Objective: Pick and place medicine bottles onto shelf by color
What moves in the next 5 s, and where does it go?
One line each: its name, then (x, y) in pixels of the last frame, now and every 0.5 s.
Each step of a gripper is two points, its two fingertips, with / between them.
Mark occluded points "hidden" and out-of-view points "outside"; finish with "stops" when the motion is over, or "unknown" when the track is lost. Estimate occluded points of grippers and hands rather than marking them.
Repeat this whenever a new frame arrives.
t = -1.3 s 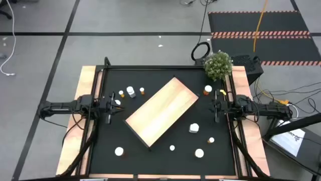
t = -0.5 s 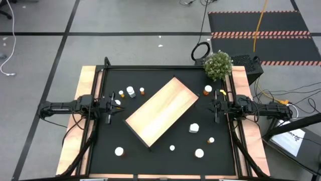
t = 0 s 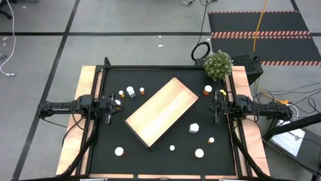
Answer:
left gripper: (125, 108)/(125, 110) (125, 108)/(125, 110) (125, 108)/(125, 110) (125, 108)/(125, 110) (125, 108)/(125, 110) (125, 108)/(125, 110) (125, 108)/(125, 110) (125, 107)/(125, 109) (119, 104)/(119, 106) (110, 97)/(110, 99) (109, 90)/(109, 92)

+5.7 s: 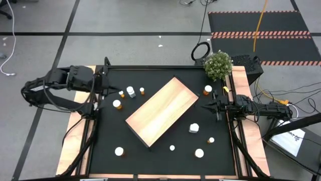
left gripper: (122, 89)/(122, 90) (123, 89)/(123, 90) (123, 89)/(123, 90) (124, 91)/(124, 92) (124, 93)/(124, 95) (125, 95)/(125, 97) (126, 96)/(126, 98) (124, 97)/(124, 99) (124, 95)/(123, 97) (129, 92)/(123, 101) (131, 91)/(123, 102)
right gripper: (201, 106)/(201, 107) (206, 103)/(206, 105) (204, 96)/(204, 99) (203, 96)/(203, 99) (203, 97)/(203, 99) (203, 98)/(203, 100) (198, 104)/(198, 106) (197, 108)/(197, 110) stops

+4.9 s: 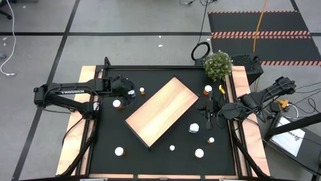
left gripper: (131, 91)/(123, 103) (131, 89)/(121, 102) (133, 90)/(123, 101) (134, 91)/(124, 100) (136, 92)/(126, 99) (137, 91)/(127, 99) (137, 91)/(127, 98) (135, 92)/(128, 97) (134, 91)/(127, 95) (133, 89)/(127, 94) (134, 89)/(129, 96)
right gripper: (196, 109)/(197, 113) (194, 106)/(195, 110) (193, 106)/(194, 110) (193, 107)/(194, 110) (192, 107)/(192, 110) (189, 106)/(189, 108) (188, 106)/(188, 108) (188, 106)/(188, 108) (188, 106)/(188, 108) (188, 105)/(188, 107) (183, 106)/(183, 108)

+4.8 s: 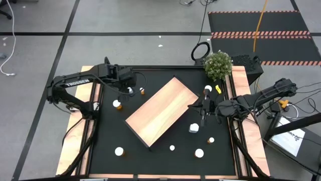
white medicine bottle: (129, 89) (135, 95) (141, 101) (147, 107) (152, 108) (158, 110) (157, 113) (162, 123) (168, 131) stops
left gripper: (132, 87)/(126, 94) (137, 93)/(133, 100) (142, 98)/(139, 106) (147, 103)/(145, 112) (151, 102)/(148, 112) (159, 105)/(156, 114) (160, 108)/(157, 117) (160, 112)/(156, 127) (168, 121)/(163, 134) (172, 125)/(166, 137) (172, 124)/(168, 135)
right gripper: (188, 105)/(188, 107) (177, 106)/(177, 111) (167, 108)/(166, 116) (156, 109)/(155, 120) (159, 104)/(156, 115) (160, 105)/(157, 116) (159, 108)/(157, 118) (161, 118)/(164, 129) (165, 125)/(170, 136) (165, 126)/(171, 136) (165, 123)/(171, 135)

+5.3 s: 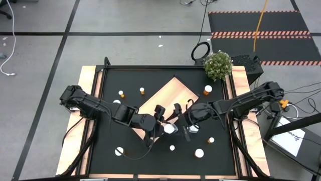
white medicine bottle: (171, 129) (171, 119) (172, 112) (172, 112) (172, 116) (174, 116) (178, 117) (180, 117) (179, 113) (176, 106) (176, 105)
left gripper: (172, 124)/(169, 133) (169, 114)/(168, 123) (169, 108)/(169, 117) (170, 108)/(170, 117) (171, 111)/(171, 121) (171, 110)/(172, 124) (176, 112)/(177, 125) (180, 113)/(181, 124) (178, 108)/(179, 118) (174, 101)/(177, 110) (174, 101)/(177, 109)
right gripper: (165, 121)/(171, 134) (170, 111)/(173, 126) (173, 107)/(172, 120) (173, 107)/(171, 117) (171, 112)/(173, 121) (173, 112)/(175, 120) (180, 111)/(183, 121) (184, 110)/(187, 123) (183, 107)/(185, 121) (180, 102)/(181, 116) (176, 100)/(178, 114)

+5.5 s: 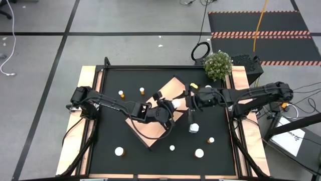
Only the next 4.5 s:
white medicine bottle: (176, 104) (177, 103) (177, 101) (177, 97) (175, 93) (173, 88) (173, 88) (174, 88) (174, 89) (175, 92)
left gripper: (173, 100)/(177, 108) (174, 100)/(178, 108) (174, 97)/(178, 106) (173, 93)/(178, 102) (172, 90)/(176, 98) (170, 85)/(175, 93) (170, 85)/(175, 93) (170, 85)/(175, 93) (170, 85)/(175, 94) (172, 87)/(177, 96)
right gripper: (173, 99)/(175, 111) (174, 99)/(177, 109) (175, 97)/(177, 106) (174, 92)/(177, 102) (174, 87)/(174, 98) (175, 81)/(173, 92) (177, 82)/(173, 94) (177, 82)/(173, 93) (176, 82)/(173, 93) (175, 84)/(174, 96)

